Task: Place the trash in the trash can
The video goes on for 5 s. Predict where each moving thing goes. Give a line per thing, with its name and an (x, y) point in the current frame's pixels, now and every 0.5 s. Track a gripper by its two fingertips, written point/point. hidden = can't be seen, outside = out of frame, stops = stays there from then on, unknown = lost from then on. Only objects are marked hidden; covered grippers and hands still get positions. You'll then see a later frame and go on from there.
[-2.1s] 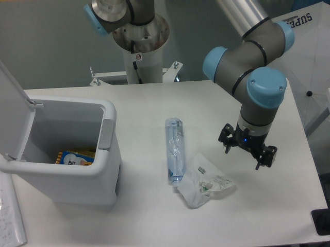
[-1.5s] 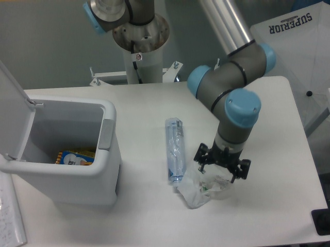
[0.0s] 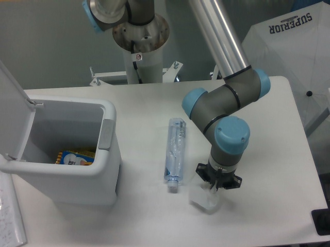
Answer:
crumpled white plastic bag: (207, 191) (219, 199) (200, 192) (142, 163) (80, 134) (67, 133) (76, 147) (78, 154) stops
gripper: (214, 188)/(214, 188) (231, 197)/(231, 197) (219, 191)/(219, 191) (158, 165)/(158, 165) (80, 128)/(80, 128) (76, 135)/(39, 111) (92, 133)/(55, 111) (214, 173)/(176, 158) (281, 174)/(244, 164) (278, 174)/(245, 160) (239, 170)/(210, 158)

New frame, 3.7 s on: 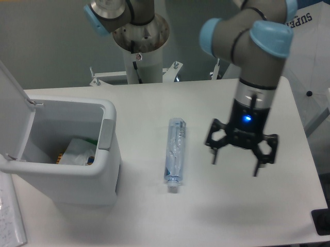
clear plastic bottle: (175, 153) (175, 153) (175, 153) (175, 153) (175, 153) hidden hidden (179, 157) (188, 166) (177, 162) (129, 135)
gripper: (256, 174)/(219, 162) (283, 173)/(249, 160) (276, 173)/(243, 159) (210, 176)/(181, 164) (188, 180)/(161, 172) (187, 183)/(160, 177) (174, 184)/(167, 183) (176, 185)/(176, 185) (186, 196)/(186, 196) (181, 178)/(181, 178) (118, 132)/(118, 132)

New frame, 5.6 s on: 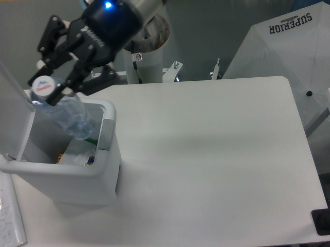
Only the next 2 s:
clear plastic bottle: (64, 109) (70, 157) (71, 158) stops
gripper: (40, 92)/(40, 92) (38, 119)/(8, 83) (168, 137)/(128, 108) (270, 163)/(230, 152) (277, 157)/(241, 149)

